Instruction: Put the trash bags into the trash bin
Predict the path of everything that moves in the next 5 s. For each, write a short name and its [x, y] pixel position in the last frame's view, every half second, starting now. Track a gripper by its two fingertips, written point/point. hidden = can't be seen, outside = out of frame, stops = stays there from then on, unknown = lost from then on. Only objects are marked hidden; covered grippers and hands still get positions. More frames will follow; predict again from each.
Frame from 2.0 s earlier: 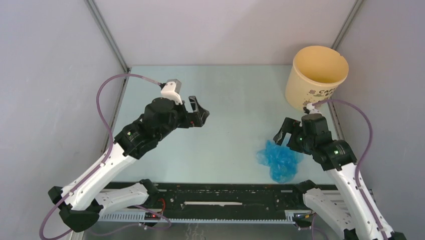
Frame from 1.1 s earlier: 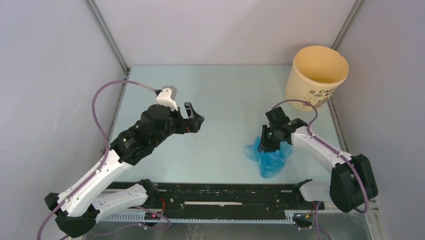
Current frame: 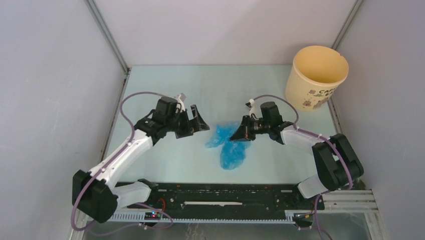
blue plastic trash bag: [230, 144] [230, 143] [236, 148] [242, 146] [232, 149] [226, 144] [225, 143] [211, 134] [195, 138] [197, 142] [199, 143]
robot's left gripper: [193, 133]/[208, 128] [201, 135]/[213, 127] [211, 148]/[219, 145] [204, 142]/[204, 142] [188, 141]/[202, 141] [192, 136]/[205, 139] [197, 135]/[197, 135] [190, 127]/[190, 127] [196, 126]/[196, 126] [199, 126]/[199, 126] [201, 126]/[201, 126]
robot's right gripper: [230, 139]/[230, 139] [233, 137]/[233, 137] [237, 140]/[237, 140] [244, 140]/[244, 140] [231, 140]/[231, 140] [227, 132]/[227, 132] [229, 131]/[229, 131] [240, 127]/[252, 127] [227, 134]/[237, 136] [227, 140]/[238, 138] [215, 140]/[229, 136]

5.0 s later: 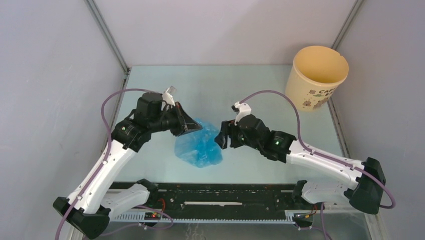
blue plastic trash bag: [199, 143] [201, 143] [224, 134] [228, 133] [228, 131] [229, 128] [226, 124] [215, 115] [207, 91] [208, 118] [208, 101]
robot's left gripper: [201, 127]/[201, 127] [202, 125]/[202, 125] [176, 120]/[193, 115] [196, 140]/[206, 131] [204, 130]/[211, 123] [215, 130]/[219, 125] [205, 127]/[205, 127] [194, 77]/[194, 77] [172, 94]/[172, 94] [181, 146]/[181, 146] [180, 35]/[180, 35]
robot's right gripper: [215, 140]/[229, 136] [217, 136]/[217, 136] [227, 120]/[227, 120] [226, 121]/[226, 121] [230, 118]/[230, 118] [231, 113]/[231, 113] [241, 117]/[241, 117] [241, 87]/[241, 87] [247, 97]/[247, 97] [249, 147]/[249, 147] [238, 48]/[238, 48]

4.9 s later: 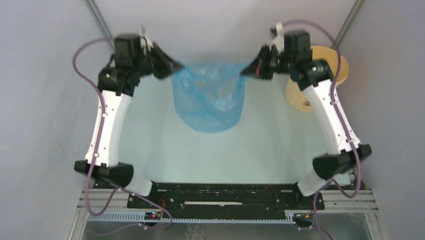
blue plastic trash bag: [209, 95] [206, 120] [211, 155] [209, 121] [199, 106] [181, 119] [188, 134] [208, 141] [225, 120] [234, 106] [232, 117]
robot's left gripper: [183, 66]/[183, 66] [165, 89]/[165, 89] [184, 146]/[184, 146] [181, 96]/[181, 96] [180, 88]/[180, 88] [188, 90]/[188, 90] [196, 113]/[196, 113] [199, 117]/[199, 117] [188, 124]/[201, 131] [183, 102]/[194, 105] [214, 115]/[225, 113]
robot's right gripper: [241, 74]/[241, 74] [251, 89]/[251, 89] [248, 144]/[248, 144] [246, 105]/[246, 105] [257, 118]/[270, 119] [242, 94]/[251, 109] [223, 94]/[236, 109] [224, 115]/[228, 119] [231, 93]/[231, 93] [227, 106]/[227, 106] [223, 104]/[223, 104]

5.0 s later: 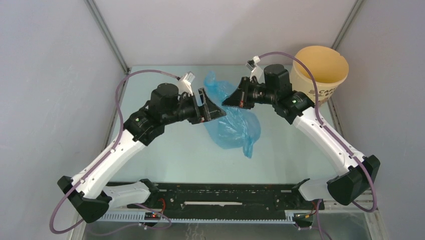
blue plastic trash bag: [232, 117] [219, 137] [215, 144] [214, 145] [214, 146] [212, 145] [226, 116] [233, 112] [236, 125] [224, 116] [208, 107]
robot's left gripper: [214, 115]/[225, 113] [224, 116]/[224, 116] [214, 118]/[214, 118] [211, 119]/[211, 119] [212, 123]/[212, 123] [205, 124]/[205, 124] [179, 127]/[194, 125] [180, 121]/[197, 114] [192, 128]/[206, 121] [195, 97]/[195, 97] [169, 116]/[169, 116]
robot's right gripper: [223, 104]/[223, 104] [219, 103]/[220, 103] [231, 109]/[239, 112] [224, 127]/[237, 126] [226, 138]/[238, 129] [222, 126]/[223, 125] [247, 98]/[247, 98] [238, 106]/[238, 106] [238, 105]/[238, 105] [245, 105]/[245, 105] [242, 115]/[242, 115]

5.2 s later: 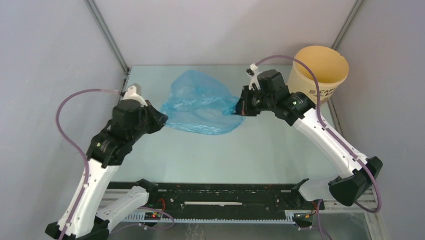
blue plastic trash bag: [202, 105] [187, 128] [171, 149] [174, 130] [168, 117] [167, 113] [162, 121] [153, 132] [140, 140] [135, 138] [130, 130]
yellow trash bin: [316, 78] [316, 78] [316, 78] [316, 78] [316, 78] [296, 83] [257, 99] [237, 113] stops
robot's left gripper: [166, 116]/[166, 116] [145, 110]/[145, 110] [153, 107]/[153, 107] [148, 92]/[148, 92] [146, 84]/[146, 84] [141, 89]/[141, 89] [133, 97]/[133, 97] [125, 94]/[125, 94] [114, 89]/[114, 89] [100, 86]/[100, 86] [90, 76]/[90, 76]
robot's right gripper: [232, 113]/[232, 113] [220, 101]/[233, 98] [297, 66]/[313, 76] [329, 76]/[339, 93] [323, 84]/[332, 96] [315, 97]/[316, 98] [278, 111]/[279, 112] [256, 116]/[267, 118] [251, 91]/[270, 91] [197, 112]/[209, 117] [188, 111]/[198, 117]

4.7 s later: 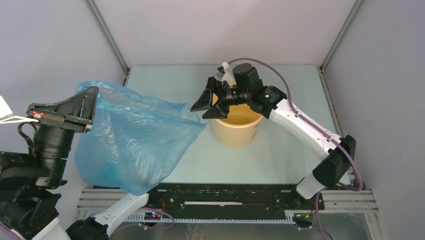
blue plastic trash bag: [133, 137] [128, 126] [152, 106] [203, 88] [235, 87] [237, 89] [241, 91] [243, 95] [240, 96] [238, 96] [233, 94]
robot's left gripper: [97, 83]/[97, 83] [86, 73]/[86, 73] [115, 56]/[115, 56] [191, 20]/[191, 20] [222, 30]/[222, 30] [228, 38]/[228, 38] [235, 40]/[235, 40] [209, 56]/[209, 56] [203, 65]/[203, 65] [198, 63]/[198, 63] [198, 64]/[198, 64]
robot's right gripper: [191, 110]/[202, 117] [189, 113]/[198, 120] [207, 98]/[207, 98] [273, 62]/[273, 62] [282, 67]/[282, 67] [292, 61]/[292, 61] [295, 56]/[295, 56] [260, 75]/[260, 75] [241, 75]/[246, 77] [276, 81]/[290, 86] [245, 119]/[257, 117]

